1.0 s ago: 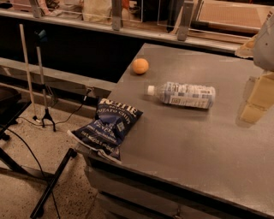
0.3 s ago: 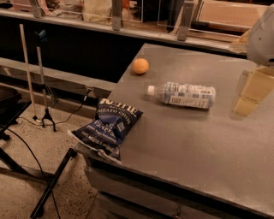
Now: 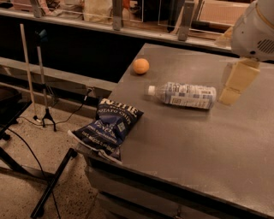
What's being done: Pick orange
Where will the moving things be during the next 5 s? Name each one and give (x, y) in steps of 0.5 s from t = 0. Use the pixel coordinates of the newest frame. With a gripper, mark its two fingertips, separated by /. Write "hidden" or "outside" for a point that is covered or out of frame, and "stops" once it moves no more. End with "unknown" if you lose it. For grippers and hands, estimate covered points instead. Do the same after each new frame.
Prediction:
robot gripper: (223, 106)/(224, 81) (196, 92)/(198, 70) (173, 80)/(175, 61) (161, 73)/(160, 57) (151, 70)/(149, 55) (144, 74)/(144, 58) (138, 80)/(139, 61) (133, 82)/(135, 63) (129, 81)/(131, 65) (128, 79)/(130, 65) (128, 77)/(130, 66)

